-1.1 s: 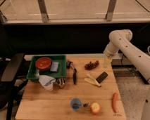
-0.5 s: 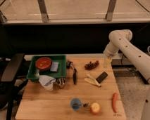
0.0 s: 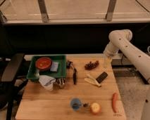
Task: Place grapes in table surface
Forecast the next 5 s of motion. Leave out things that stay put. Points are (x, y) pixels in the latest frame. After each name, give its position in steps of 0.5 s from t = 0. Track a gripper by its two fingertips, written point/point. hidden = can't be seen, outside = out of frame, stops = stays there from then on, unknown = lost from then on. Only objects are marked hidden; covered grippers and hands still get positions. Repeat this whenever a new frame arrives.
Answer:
bunch of dark red grapes: (92, 66) (92, 66) (92, 66) (92, 66) (92, 66) (92, 66) (93, 66) (93, 66) (95, 64) (97, 60) (97, 58)
robot's right gripper: (104, 68)/(103, 55) (104, 68)/(103, 55) (104, 68)/(103, 55) (101, 67)/(99, 55) (95, 70)/(89, 57) (91, 69)/(86, 58) (89, 72)/(84, 61) (89, 70)/(87, 65) (92, 66)/(92, 65) (94, 60)/(94, 59) (94, 57)/(94, 56)

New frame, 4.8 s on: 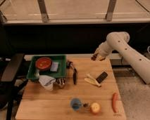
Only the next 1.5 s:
bunch of dark red grapes: (98, 58) (96, 58) (92, 62) (90, 64)
robot's right gripper: (95, 58)/(95, 57) (93, 58)/(92, 57) (89, 63)/(88, 62) (87, 67)/(86, 63)

